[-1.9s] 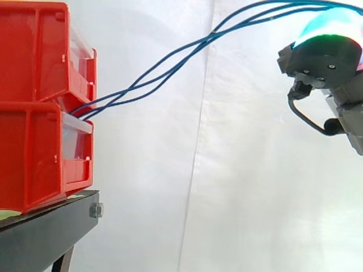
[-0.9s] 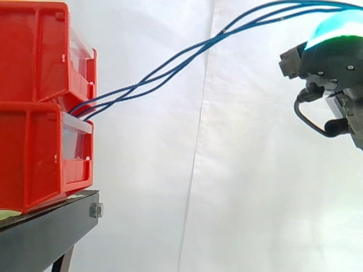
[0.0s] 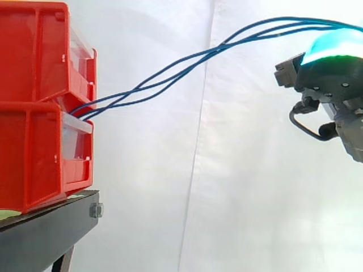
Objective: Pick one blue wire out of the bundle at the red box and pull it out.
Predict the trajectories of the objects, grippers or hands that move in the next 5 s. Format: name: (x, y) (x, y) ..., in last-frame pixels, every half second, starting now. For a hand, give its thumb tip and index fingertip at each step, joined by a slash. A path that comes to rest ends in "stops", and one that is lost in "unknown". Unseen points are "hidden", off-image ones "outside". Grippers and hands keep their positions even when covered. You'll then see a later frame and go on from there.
blue wire: (213, 53) (214, 54) (214, 54) (214, 53) (213, 53) (213, 54) (214, 54) (214, 56) (215, 59) (217, 66) (217, 69)
blue wire: (213, 49) (213, 51) (213, 51) (213, 50) (213, 47) (213, 50) (214, 49) (215, 53) (215, 56) (217, 63) (217, 65)
blue wire: (207, 56) (208, 56) (208, 56) (208, 55) (208, 54) (208, 55) (209, 55) (209, 57) (182, 83) (114, 146) (90, 169)
robot hand with glowing fingertips: (362, 33)/(344, 31) (362, 30)/(352, 28) (362, 29)/(353, 27) (362, 29)/(353, 27) (362, 44)/(336, 38) (362, 42)/(339, 36) (362, 42)/(342, 38) (362, 42)/(347, 40) (362, 43)/(352, 43) (362, 44)/(357, 45) (362, 45)/(359, 48)

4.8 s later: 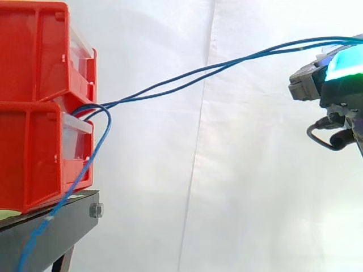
blue wire: (217, 69) (218, 69) (218, 68) (218, 69) (218, 70) (219, 74) (220, 78) (220, 80) stops
blue wire: (217, 66) (216, 63) (216, 62) (217, 67) (217, 66) (218, 70) (219, 75) stops
blue wire: (86, 169) (97, 169) (107, 169) (108, 168) (112, 168) (114, 168) (116, 168) (119, 169) stops
robot hand with glowing fingertips: (362, 44)/(359, 47) (362, 45)/(358, 49) (362, 47)/(357, 51) (362, 50)/(355, 56) (362, 53)/(353, 60) (362, 58)/(353, 64) (362, 62)/(353, 68) (360, 71)/(346, 77) (358, 77)/(340, 83) stops

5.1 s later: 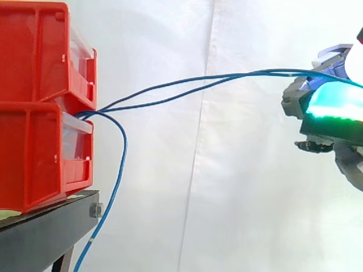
blue wire: (220, 82) (221, 93) (222, 112) (223, 117) (228, 134) (226, 133) (225, 132) (224, 132) (223, 131) (223, 129) (223, 127)
blue wire: (219, 76) (222, 87) (224, 109) (225, 116) (222, 148) (216, 145) (214, 144) (214, 143) (214, 142) (215, 141) (216, 140)
blue wire: (121, 169) (126, 171) (132, 171) (130, 171) (127, 172) (128, 172) stops
robot hand with glowing fingertips: (356, 78)/(338, 83) (346, 101)/(330, 101) (344, 130)/(330, 124) (348, 140)/(331, 129) (353, 141)/(331, 127) (346, 132)/(332, 126) (342, 126)/(332, 125) (341, 123)/(332, 126) (339, 119)/(332, 124) (336, 114)/(330, 118) (333, 109)/(329, 112)

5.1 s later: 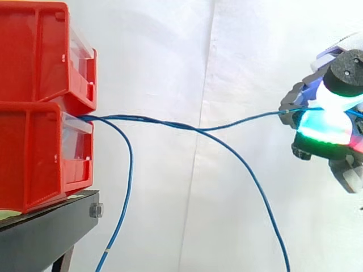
blue wire: (223, 126) (223, 120) (225, 112) (231, 82) (231, 89) stops
blue wire: (217, 139) (223, 135) (221, 134) (201, 131) (188, 139) (185, 139) stops
robot hand with glowing fingertips: (332, 108)/(328, 111) (335, 97)/(330, 100) (330, 87)/(325, 91) (311, 61)/(302, 64) (316, 73)/(308, 75) stops

